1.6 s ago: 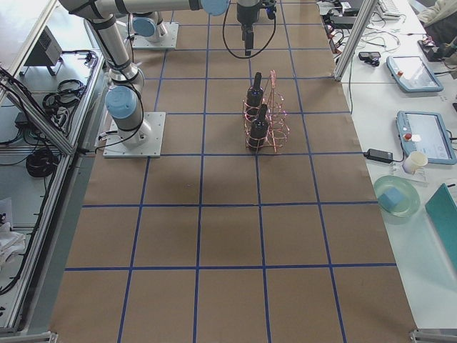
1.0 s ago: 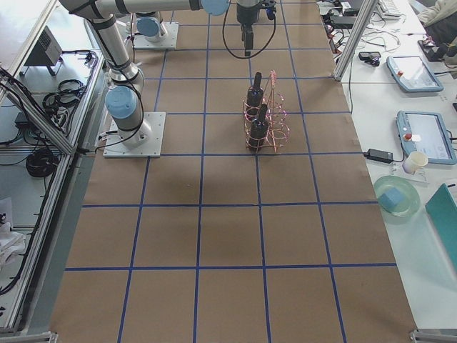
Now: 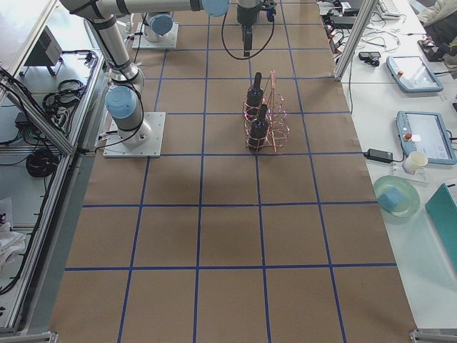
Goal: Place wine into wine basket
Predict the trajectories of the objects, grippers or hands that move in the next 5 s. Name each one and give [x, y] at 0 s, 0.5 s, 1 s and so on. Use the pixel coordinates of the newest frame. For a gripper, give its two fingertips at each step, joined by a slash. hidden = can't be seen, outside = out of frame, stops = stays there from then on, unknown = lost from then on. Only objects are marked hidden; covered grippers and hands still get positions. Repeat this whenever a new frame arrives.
dark wine bottle: hidden hidden hidden hidden [240, 6] [233, 14] [223, 30] [214, 45] [215, 48] [215, 50] [215, 51]
robot's left gripper: outside outside outside outside outside outside [220, 10]/[220, 14] [215, 22]/[214, 25] [215, 24]/[215, 28] [215, 26]/[214, 30] [220, 16]/[219, 25]

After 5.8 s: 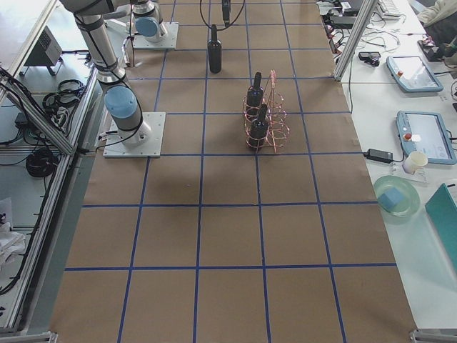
dark wine bottle: [215, 51] [215, 51] [215, 51] [215, 51] [215, 51] [216, 47] [217, 43] [226, 51] [237, 62] [247, 69] [251, 76]
robot's right gripper: [229, 14]/[228, 27] [217, 14]/[216, 25] [214, 20]/[213, 31] [215, 25]/[214, 36] [214, 28]/[214, 37] [214, 30]/[214, 34] [217, 22]/[217, 26] [223, 28]/[223, 33] [236, 39]/[237, 44] [248, 46]/[250, 51] [252, 53]/[254, 59]

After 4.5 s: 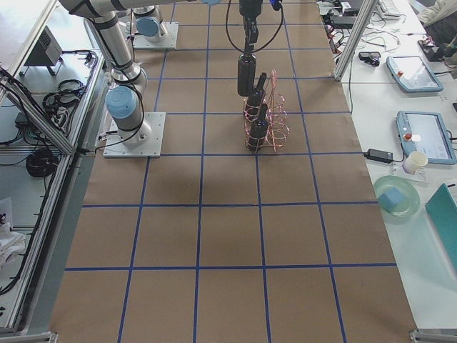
dark wine bottle: [247, 69] [252, 77] [256, 84] [259, 89] [261, 93] [262, 97] [261, 101] [261, 105] [260, 109] [259, 113] [257, 114]
robot's right gripper: [248, 46]/[250, 51] [252, 54]/[255, 59] [258, 62]/[261, 68] [264, 68]/[267, 73] [265, 73]/[268, 79] [265, 74]/[267, 80] [264, 74]/[267, 80] [265, 79]/[267, 85] [261, 88]/[263, 94] [260, 93]/[262, 99] [260, 87]/[265, 99]

